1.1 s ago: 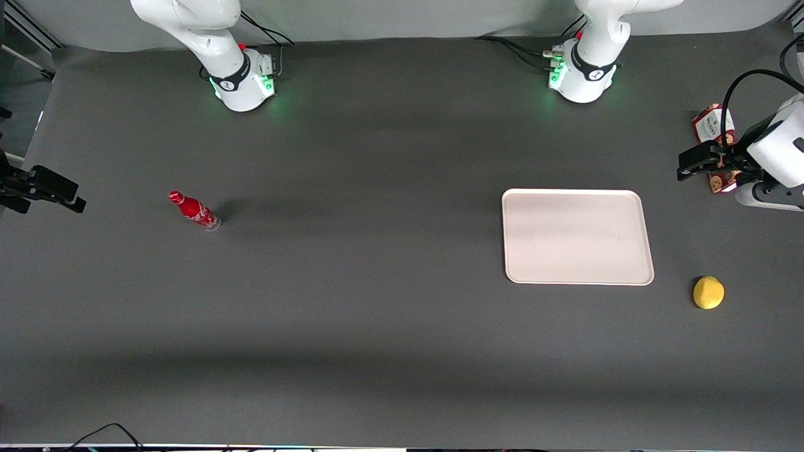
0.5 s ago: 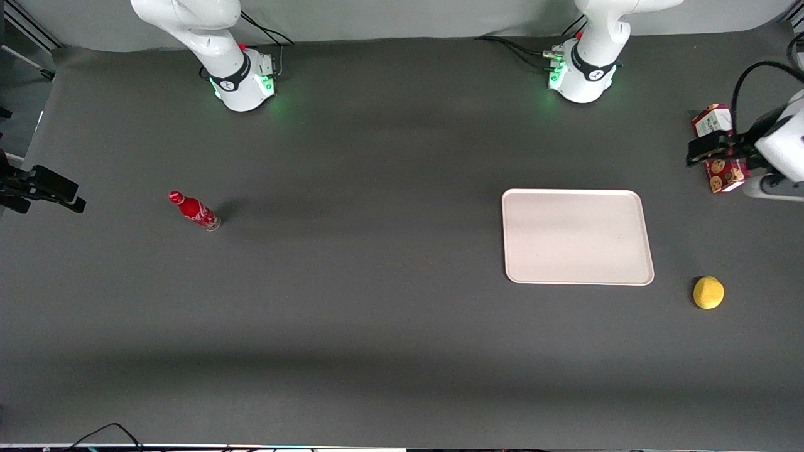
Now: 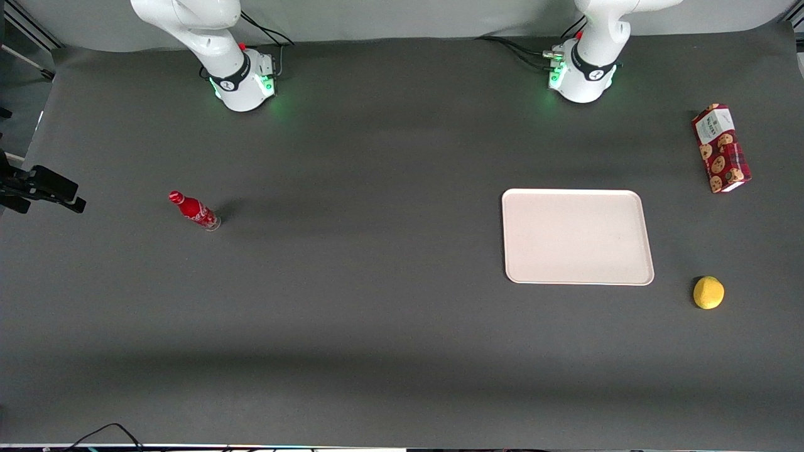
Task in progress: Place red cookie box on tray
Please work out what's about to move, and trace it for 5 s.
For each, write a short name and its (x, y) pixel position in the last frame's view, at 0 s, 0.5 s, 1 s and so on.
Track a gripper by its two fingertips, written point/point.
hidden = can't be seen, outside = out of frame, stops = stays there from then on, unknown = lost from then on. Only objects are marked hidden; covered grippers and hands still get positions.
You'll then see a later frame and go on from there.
red cookie box: (721, 148) (721, 148) (721, 148) (721, 148) (737, 149) (765, 150) (736, 167) (680, 192) (663, 208) (646, 225) (636, 235)
right black gripper: outside (789, 118)/(783, 131) (761, 118)/(756, 131) (731, 118)/(728, 131) (736, 119)/(732, 132) (770, 121)/(765, 134) (740, 138)/(736, 151) (680, 162)/(679, 174) (670, 180)/(670, 191) (660, 198)/(660, 208) (655, 208)/(655, 218)

